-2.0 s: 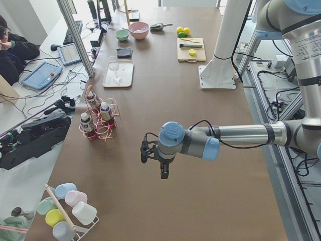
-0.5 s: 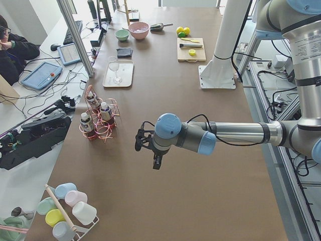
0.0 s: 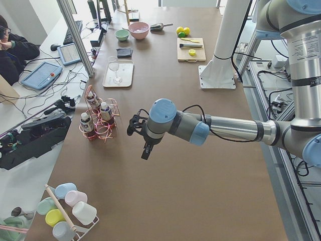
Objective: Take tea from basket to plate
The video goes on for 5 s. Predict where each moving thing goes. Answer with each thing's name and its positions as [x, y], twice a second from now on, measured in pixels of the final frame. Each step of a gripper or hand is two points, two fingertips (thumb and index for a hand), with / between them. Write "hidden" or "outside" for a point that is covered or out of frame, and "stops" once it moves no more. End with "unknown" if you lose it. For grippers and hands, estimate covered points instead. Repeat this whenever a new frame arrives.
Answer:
copper wire basket: [101, 118] [101, 118] [101, 118] [101, 118] [101, 118] [101, 118] [101, 118] [100, 116] [99, 114] [101, 109] [110, 103]
tea bottle: [94, 102] [94, 102] [94, 102] [94, 102] [94, 102] [94, 102] [94, 102] [91, 102] [89, 101] [91, 94] [101, 88]
tea bottle: [88, 126] [88, 126] [88, 126] [88, 126] [88, 126] [88, 126] [88, 126] [88, 126] [88, 124] [89, 120] [99, 113]
tea bottle: [107, 114] [107, 114] [107, 114] [107, 114] [107, 114] [107, 114] [107, 114] [105, 113] [104, 110] [107, 105] [116, 99]
robot's left gripper: [144, 156]/[150, 140] [120, 136]/[131, 122] [104, 114]/[118, 106] [85, 97]/[103, 96] [75, 90]/[93, 92] [76, 92]/[94, 93] [79, 92]/[92, 93] [83, 94]/[88, 94] [78, 88]/[83, 89] [79, 80]/[83, 81] [90, 80]/[95, 80]

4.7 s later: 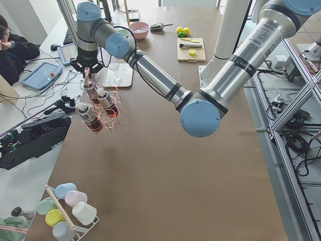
copper wire basket: [101, 107] [116, 99] [130, 91] [144, 83] [156, 72] [160, 70] [165, 68] [168, 67] stops
tea bottle: [92, 92] [107, 86] [121, 79] [135, 72] [149, 61] [153, 59] [157, 58] [160, 57] stops
tea bottle: [90, 117] [105, 109] [120, 101] [134, 92] [147, 80] [153, 78] [158, 76] [162, 74] stops
tea bottle: [108, 103] [122, 96] [135, 88] [149, 80] [161, 70] [165, 67] [169, 65] [173, 63] stops
person's hand: [2, 45]/[0, 41] [2, 45]/[0, 41] [2, 45]/[0, 41] [2, 44]/[0, 41] [2, 43]/[0, 40] [2, 45]/[0, 45] [3, 48]/[0, 50] [3, 51]/[0, 55] [4, 56]/[1, 60] [6, 61]/[3, 65] [6, 63]/[3, 67]
robot's left gripper: [84, 78]/[89, 79] [97, 77]/[102, 77] [115, 69]/[119, 70] [135, 53]/[139, 53] [148, 46]/[151, 46] [156, 45]/[159, 45] [162, 44]/[165, 43] stops
robot's right gripper: [172, 1]/outside [172, 1]/outside [172, 1]/outside [172, 1]/outside [173, 0]/outside [171, 3]/outside [160, 6]/[160, 3] [154, 16]/[157, 13] [154, 28]/[159, 24] [155, 38]/[161, 34] [155, 46]/[160, 41]

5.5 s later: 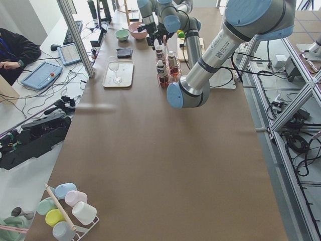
copper wire basket: [169, 67] [169, 67] [169, 67] [167, 67] [164, 64] [161, 62] [156, 66] [150, 74] [144, 82] [137, 90] [128, 98]
tea bottle: [160, 57] [160, 54] [159, 50] [154, 48] [140, 48] [126, 49] [121, 51] [120, 54] [120, 58] hidden hidden
tea bottle: [162, 74] [162, 74] [162, 74] [161, 73] [158, 72] [154, 70] [149, 74] [143, 83] [137, 91] [129, 100] [120, 110]
tea bottle: [173, 64] [173, 64] [173, 64] [171, 63] [168, 61] [165, 59] [160, 63] [154, 71] [149, 78] [141, 86] [133, 95]
robot's left gripper: [162, 43]/[165, 43] [162, 44]/[165, 43] [162, 43]/[165, 43] [163, 43]/[166, 43] [162, 43]/[166, 42] [160, 41]/[163, 40] [154, 40]/[157, 39] [145, 43]/[149, 42] [137, 52]/[140, 51] [135, 59]/[139, 59] [124, 67]/[128, 67]
robot's right gripper: [154, 51]/[160, 46] [158, 52]/[161, 49] [158, 47]/[161, 45] [154, 32]/[157, 30] [138, 27]/[141, 26] [123, 37]/[126, 36] [117, 44]/[120, 42] [119, 50]/[121, 48] [119, 50]/[121, 48] [116, 47]/[121, 43] [129, 38]/[132, 33]

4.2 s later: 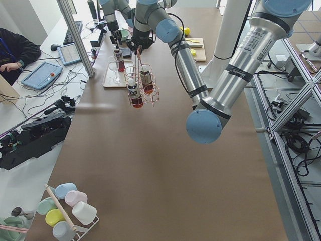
copper wire basket: [142, 84] [134, 93] [126, 101] [117, 108] [108, 112] [104, 116] [101, 119] [100, 121] [101, 121] stops
tea bottle: [135, 94] [126, 103] [117, 113] [107, 121] [96, 125] [92, 128] [88, 132] [86, 133] [87, 133] stops
tea bottle: [147, 80] [139, 89] [131, 98] [122, 105] [113, 109] [109, 113] [105, 116] [104, 118] [105, 118] stops
person's hand: [6, 65]/[3, 69] [6, 65]/[2, 69] [6, 64]/[2, 68] [5, 62]/[1, 66] [4, 55]/[0, 58] [3, 50]/[0, 50] [2, 45]/[0, 42] [2, 42]/[0, 37] [2, 41]/[1, 34] stops
robot's left gripper: [135, 55]/[139, 54] [133, 60]/[138, 60] [119, 72]/[123, 72] [103, 83]/[108, 83] [91, 89]/[96, 89] [83, 96]/[87, 96] [81, 98]/[86, 99] [81, 99]/[86, 100] [82, 100]/[87, 100] [82, 99]/[87, 100] [79, 96]/[87, 98]
robot's right gripper: [118, 49]/[121, 47] [118, 45]/[122, 41] [134, 33]/[135, 28] [147, 20]/[148, 15] [158, 7]/[158, 2] [163, 2]/outside [164, 4]/outside stops

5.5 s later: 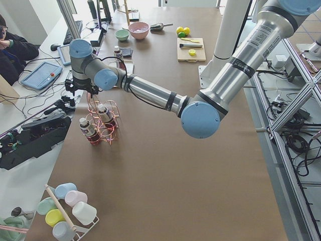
person's hand: [2, 41]/[1, 35] [2, 42]/[1, 35] [2, 42]/[1, 36] [2, 41]/[1, 34] [2, 40]/[1, 31] [3, 40]/[2, 31] [4, 36]/[1, 28] [5, 33]/[0, 25] [6, 30]/[1, 23] [8, 27]/[3, 20] [9, 25]/[4, 19]
robot's left gripper: [75, 96]/[91, 98] [74, 95]/[93, 97] [74, 99]/[94, 97] [93, 111]/[107, 99] [106, 136]/[112, 118] [113, 152]/[116, 133] [120, 166]/[122, 149] [124, 170]/[126, 153] stops

